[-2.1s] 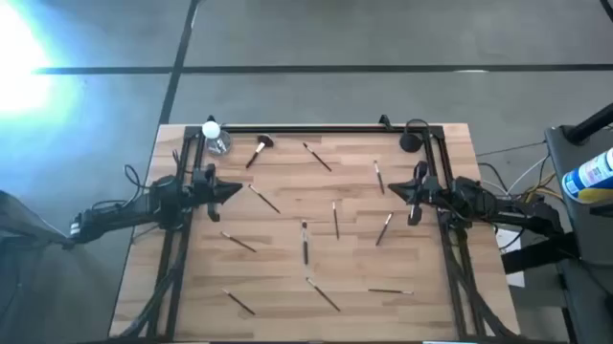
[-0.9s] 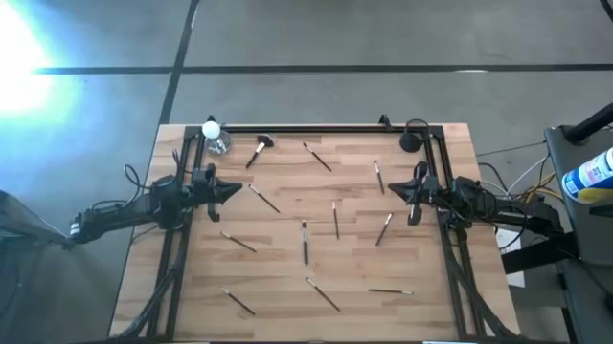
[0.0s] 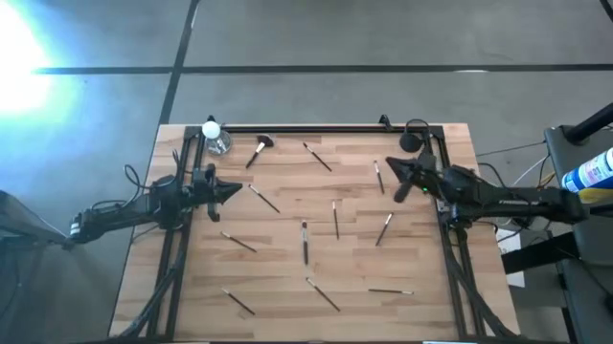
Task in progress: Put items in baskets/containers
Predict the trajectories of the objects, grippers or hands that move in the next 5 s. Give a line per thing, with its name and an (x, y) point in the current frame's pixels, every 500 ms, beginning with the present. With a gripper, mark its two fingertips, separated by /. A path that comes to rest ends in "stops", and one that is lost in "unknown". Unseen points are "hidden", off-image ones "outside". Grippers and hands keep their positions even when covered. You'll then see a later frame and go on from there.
robot's right gripper: (383, 159)/(383, 159) (370, 160)/(370, 160) (376, 161)/(379, 161) (374, 163)/(381, 161) (376, 163)/(380, 162) (375, 164)/(377, 164) (361, 150)/(361, 150) (373, 125)/(373, 125) (419, 112)/(419, 112) (426, 104)/(426, 104) (424, 102)/(424, 102)

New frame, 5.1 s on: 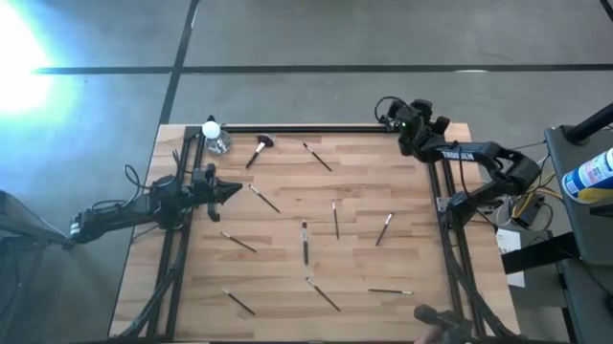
robot's left gripper: (243, 188)/(243, 188) (243, 188)/(243, 188) (243, 188)/(243, 188) (243, 188)/(243, 188) (243, 188)/(243, 188) (243, 188)/(243, 188) (242, 187)/(242, 187) (243, 181)/(243, 181) (254, 181)/(254, 181) stops
robot's right gripper: (423, 103)/(423, 103) (419, 109)/(419, 109) (414, 115)/(414, 115) (413, 116)/(416, 117) (398, 116)/(399, 116) (362, 146)/(363, 146) (363, 165)/(363, 165) stops

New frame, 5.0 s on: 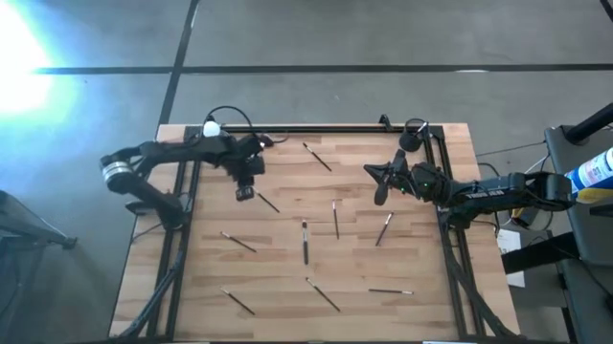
thin black makeup brush: (264, 199) (264, 197) (271, 187) (272, 185) (282, 181) (294, 182) (297, 184) (300, 184) (325, 178) (376, 147) (414, 118)
robot's left gripper: (254, 184)/(254, 185) (252, 186)/(252, 190) (247, 191)/(247, 194) (246, 194)/(246, 194) (264, 193)/(264, 193) (281, 197)/(281, 197) (283, 197)/(283, 197) (284, 196)/(284, 196) (290, 183)/(290, 185) (292, 167)/(292, 167) (294, 167)/(294, 167)
robot's right gripper: (364, 167)/(364, 167) (364, 167)/(364, 167) (364, 168)/(364, 167) (362, 168)/(362, 168) (335, 179)/(336, 175) (307, 190)/(307, 181) (295, 188)/(294, 181) (295, 187)/(294, 186) (313, 181)/(314, 180) (376, 134)/(376, 134) (417, 105)/(418, 105)

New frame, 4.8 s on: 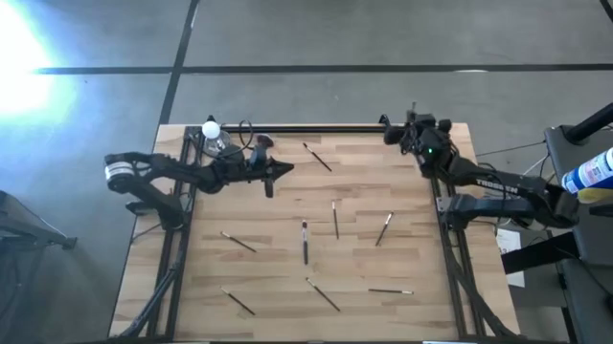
thin black makeup brush: (413, 119) (417, 115) (417, 122) hidden hidden hidden (422, 128) stops
robot's left gripper: (294, 166)/(294, 166) (294, 168)/(294, 168) (293, 170)/(293, 170) (293, 170)/(293, 170) (293, 170)/(293, 170) (292, 172)/(292, 172) (285, 171)/(285, 171) (284, 172)/(284, 172) (285, 169)/(285, 169) (292, 166)/(292, 166) (309, 167)/(309, 171)
robot's right gripper: (410, 111)/(410, 111) (419, 108)/(419, 108) (415, 117)/(415, 118) (412, 117)/(417, 119) (387, 122)/(389, 122) (349, 157)/(349, 157) (328, 164)/(331, 161) (325, 170)/(328, 167) (331, 172)/(331, 172) (323, 167)/(323, 167) (313, 175)/(313, 175)

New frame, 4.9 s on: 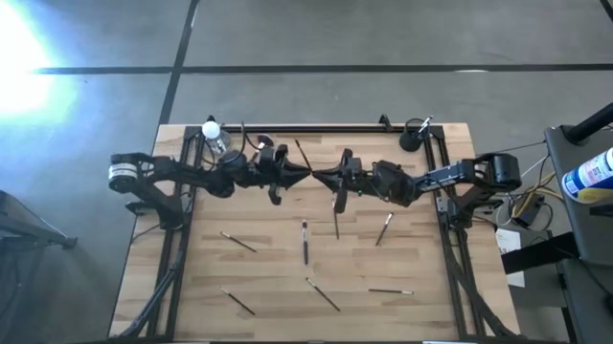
thin black makeup brush: (306, 159) (309, 159) (325, 165) (328, 166) (328, 166) (328, 166) (328, 168) (328, 171) hidden hidden hidden
robot's left gripper: (309, 168)/(308, 170) (310, 167)/(309, 170) (306, 174)/(306, 178) (297, 179)/(298, 180) (305, 173)/(307, 176) (312, 170)/(315, 174) (313, 175)/(313, 175) (309, 178)/(309, 178) (312, 177)/(312, 177) (311, 176)/(311, 176) (307, 172)/(308, 173)
robot's right gripper: (314, 174)/(314, 174) (312, 176)/(312, 176) (313, 179)/(313, 179) (325, 180)/(325, 180) (327, 177)/(329, 173) (328, 178)/(329, 174) (328, 177)/(329, 174) (329, 180)/(332, 171) (326, 178)/(326, 169) (326, 175)/(325, 174) (339, 171)/(340, 171)

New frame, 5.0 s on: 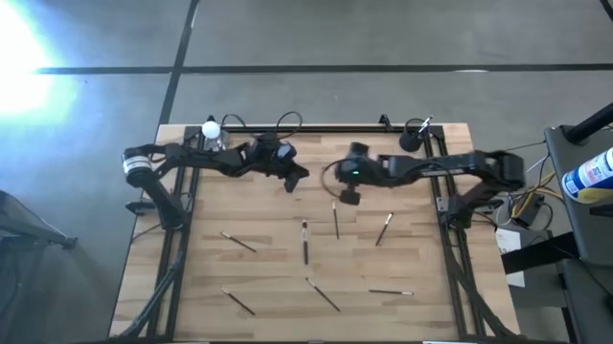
thin black makeup brush: hidden hidden (421, 111) (418, 117) (417, 120) (418, 126) stops
robot's left gripper: (307, 172)/(308, 173) (300, 177)/(300, 179) (299, 177)/(300, 179) (299, 177)/(300, 179) (299, 177)/(300, 179) (297, 178)/(298, 180) (290, 179)/(290, 179) stops
robot's right gripper: (339, 171)/(340, 171) (396, 121)/(396, 121) (418, 106)/(419, 106) (415, 108)/(416, 108) (416, 111)/(421, 112) (397, 119)/(397, 119) (372, 172)/(372, 172) (383, 216)/(384, 216) (390, 213)/(398, 215) (387, 211)/(391, 212) (380, 209)/(380, 209)

